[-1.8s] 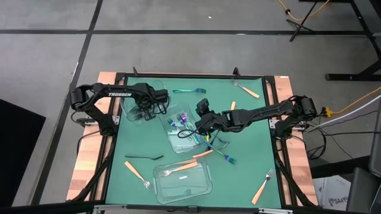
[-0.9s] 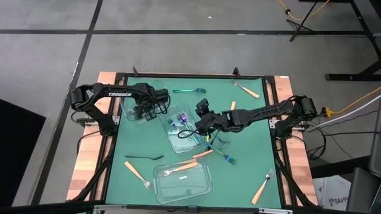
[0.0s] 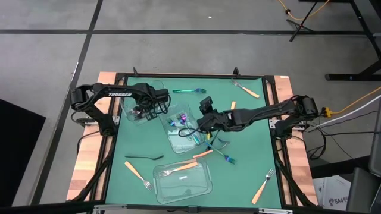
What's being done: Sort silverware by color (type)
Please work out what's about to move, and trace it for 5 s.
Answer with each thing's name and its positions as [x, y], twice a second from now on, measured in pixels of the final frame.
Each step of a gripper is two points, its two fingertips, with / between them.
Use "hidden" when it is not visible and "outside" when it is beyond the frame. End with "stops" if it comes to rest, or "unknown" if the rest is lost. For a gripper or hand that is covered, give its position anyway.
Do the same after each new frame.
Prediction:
robot's left gripper: [145, 105]/[146, 107] [146, 105]/[146, 107] [146, 105]/[147, 107] [147, 104]/[148, 106] [147, 104]/[148, 106] [149, 104]/[150, 105] [149, 104]/[150, 105] [149, 104]/[150, 106] [150, 104]/[150, 105] [151, 105]/[152, 106] [154, 112]/[155, 114]
robot's right gripper: [201, 109]/[200, 107] [218, 100]/[217, 97] [229, 104]/[228, 101] [230, 108]/[228, 106] [232, 113]/[230, 112] [231, 112]/[229, 110] [232, 114]/[230, 113] [235, 116]/[233, 115] stops

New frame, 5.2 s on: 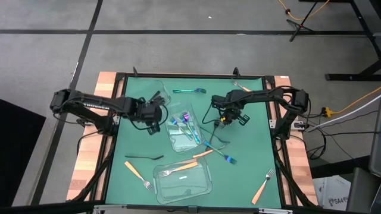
robot's left gripper: [154, 116]/[155, 118] [155, 118]/[156, 120] [155, 118]/[156, 120] [152, 119]/[153, 121] [151, 123]/[152, 125] [151, 128]/[152, 130] stops
robot's right gripper: [233, 116]/[233, 115] [232, 118]/[232, 118] [219, 126]/[219, 126] [198, 152]/[198, 151] [189, 170]/[188, 169] [185, 174]/[185, 173] [188, 175]/[188, 174] [188, 175]/[188, 174] [188, 175]/[188, 174] [187, 172]/[187, 171] [187, 172]/[187, 171]

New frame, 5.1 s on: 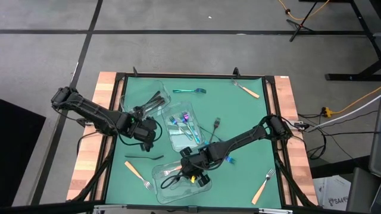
robot's left gripper: [150, 130]/[151, 132] [145, 144]/[146, 146] [136, 158]/[138, 159] [132, 164]/[134, 165] [134, 172]/[136, 173] [140, 177]/[142, 178] stops

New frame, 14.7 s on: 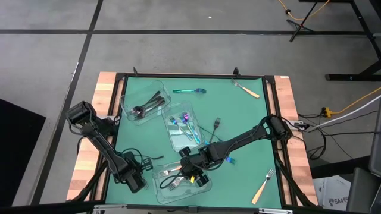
wooden-handled fork: [140, 174] [139, 174] [139, 174] [138, 172] [138, 171] [149, 179] [154, 182] [158, 186] [162, 188] [165, 186] [176, 180]
robot's left gripper: [138, 172]/[138, 172] [136, 172]/[139, 171] [137, 172]/[138, 172] [139, 171]/[140, 170] [138, 171]/[140, 171] [149, 181]/[150, 182] [155, 188]/[156, 189] [162, 188]/[164, 189] [162, 188]/[163, 189] [165, 188]/[166, 189] [176, 180]/[177, 181]
robot's right gripper: [187, 174]/[184, 169] [187, 174]/[184, 169] [187, 174]/[184, 169] [187, 174]/[184, 169] [187, 174]/[184, 169] [187, 174]/[184, 169] [187, 174]/[184, 169] [187, 174]/[184, 169] [187, 174]/[184, 168] [197, 176]/[193, 170] [208, 170]/[203, 165]

